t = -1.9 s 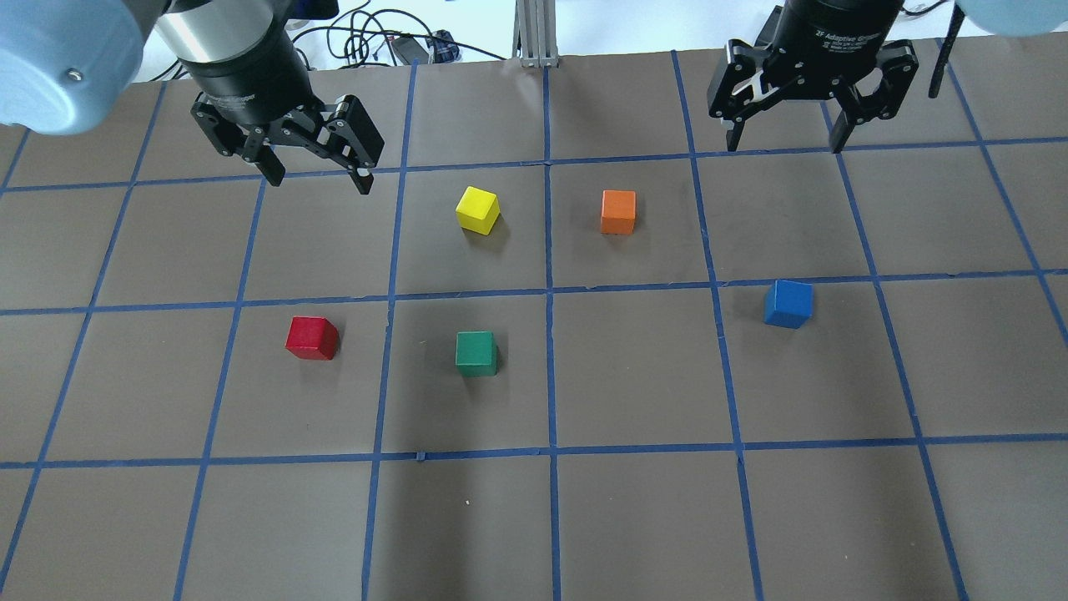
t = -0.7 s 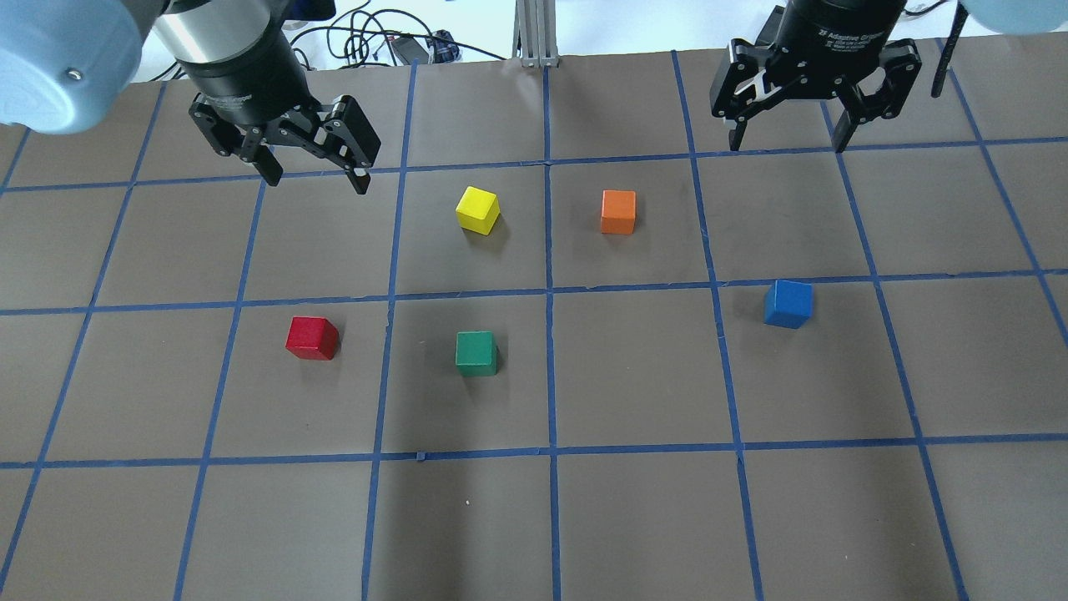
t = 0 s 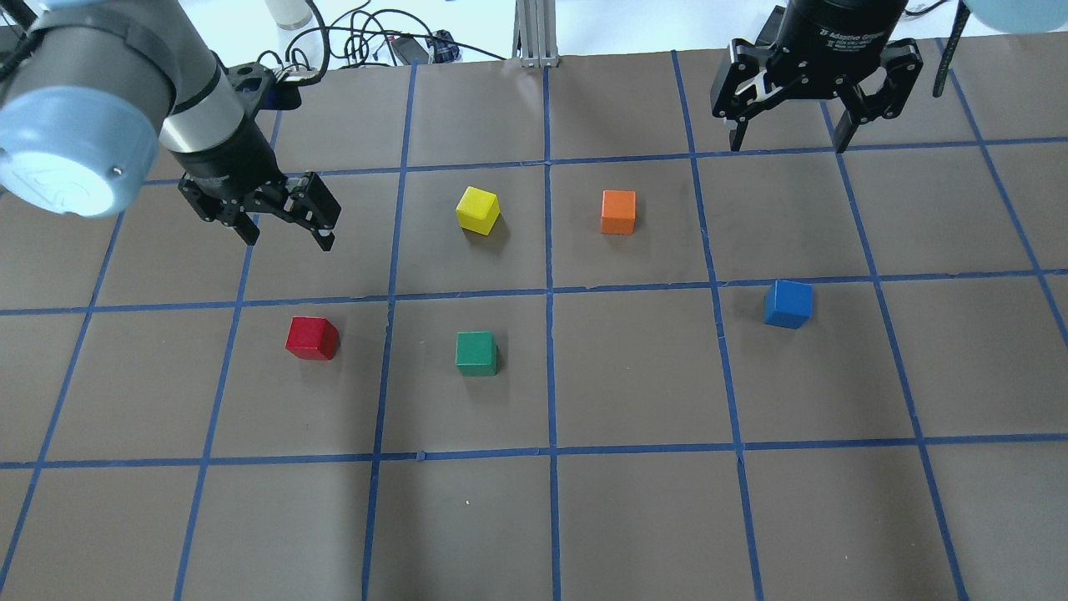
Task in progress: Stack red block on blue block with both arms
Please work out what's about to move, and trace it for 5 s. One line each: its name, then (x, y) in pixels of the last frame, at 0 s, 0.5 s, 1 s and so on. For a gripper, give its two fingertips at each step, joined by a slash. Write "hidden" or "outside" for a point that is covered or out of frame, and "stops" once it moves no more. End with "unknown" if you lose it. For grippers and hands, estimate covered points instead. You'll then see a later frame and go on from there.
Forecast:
red block: (312, 337) (312, 337) (312, 337) (312, 337) (313, 337) (327, 321) (367, 273) (423, 254) (505, 278) (572, 303) (581, 321)
robot's left gripper: (258, 239)/(327, 243) (273, 306)/(333, 310) (272, 337)/(331, 341) (274, 342)/(332, 347) (278, 340)/(333, 346) (290, 331)/(324, 335) (303, 274)/(340, 277) (421, 255)/(460, 255) (516, 272)/(554, 272) (553, 305)/(589, 307) (557, 314)/(595, 316)

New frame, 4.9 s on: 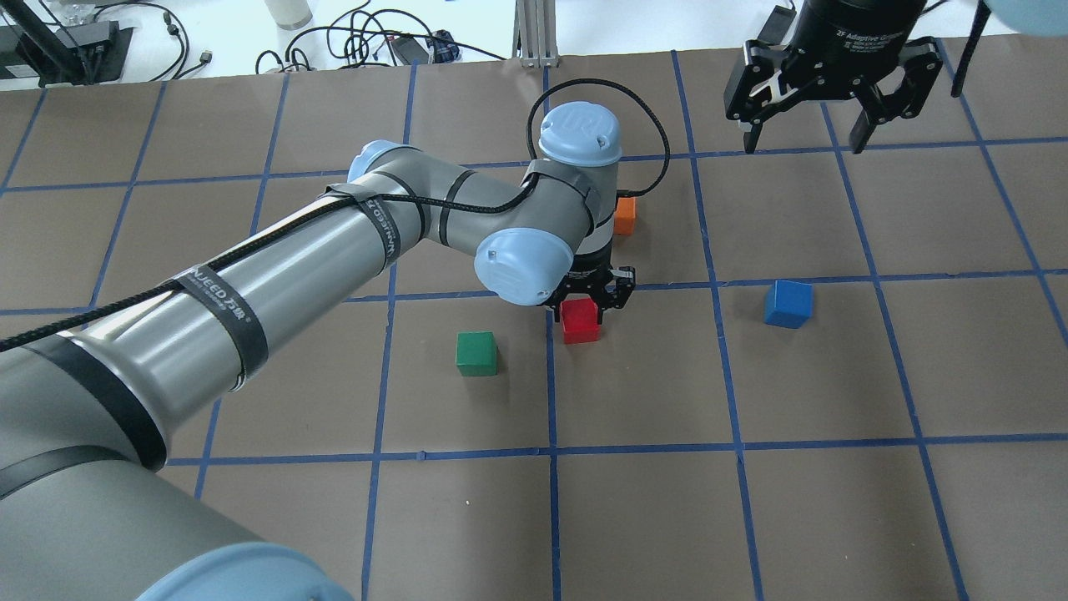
red block: (581, 321) (581, 321) (581, 321) (581, 321) (581, 321) (581, 321) (581, 321) (581, 321) (627, 306) (706, 282) (786, 258)
robot's left gripper: (558, 316)/(595, 317) (518, 278)/(584, 279) (371, 212)/(444, 212) (231, 205)/(311, 207) (248, 234)/(326, 231) (273, 238)/(350, 237) (277, 245)/(354, 245) (277, 226)/(353, 226) stops
robot's right gripper: (752, 148)/(849, 148) (746, 156)/(842, 158) (670, 227)/(754, 222) (592, 293)/(663, 281) (568, 310)/(633, 299) (561, 310)/(623, 301) (560, 321)/(619, 312) (557, 324)/(614, 315) (571, 330)/(606, 324) (610, 286)/(648, 283) (759, 255)/(802, 259)

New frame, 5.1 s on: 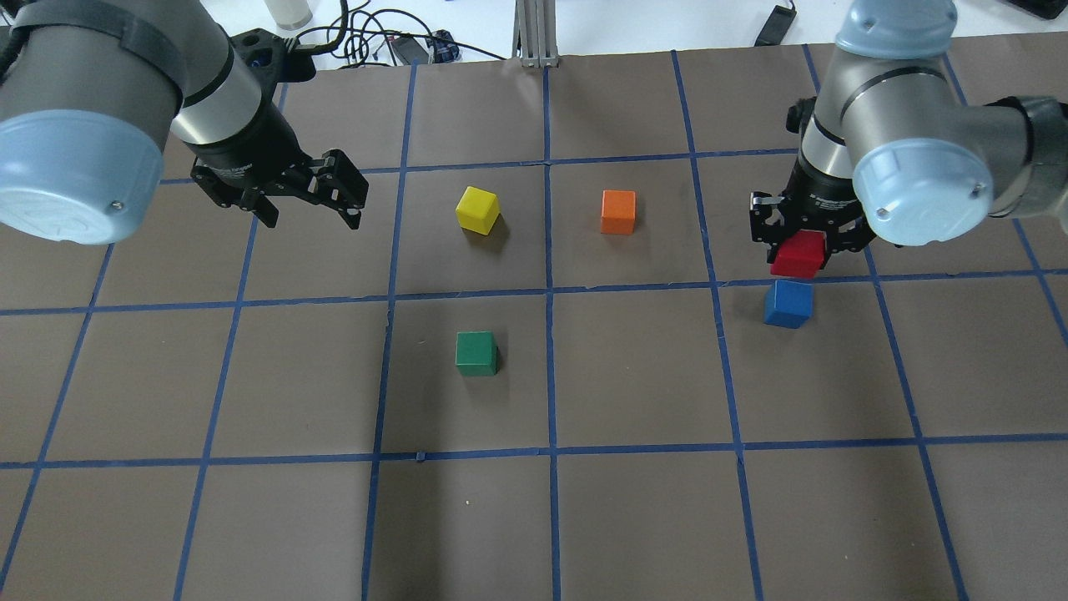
red block: (799, 254) (819, 274) (811, 278) (809, 283) stops
robot's right gripper: (772, 258)/(815, 263) (794, 276)/(836, 285) (784, 279)/(824, 285) (781, 290)/(821, 294) (782, 292)/(822, 298) (781, 284)/(820, 289) (781, 285)/(819, 291) (779, 289)/(818, 296) (778, 290)/(816, 296) (769, 286)/(831, 296) (779, 268)/(848, 278)

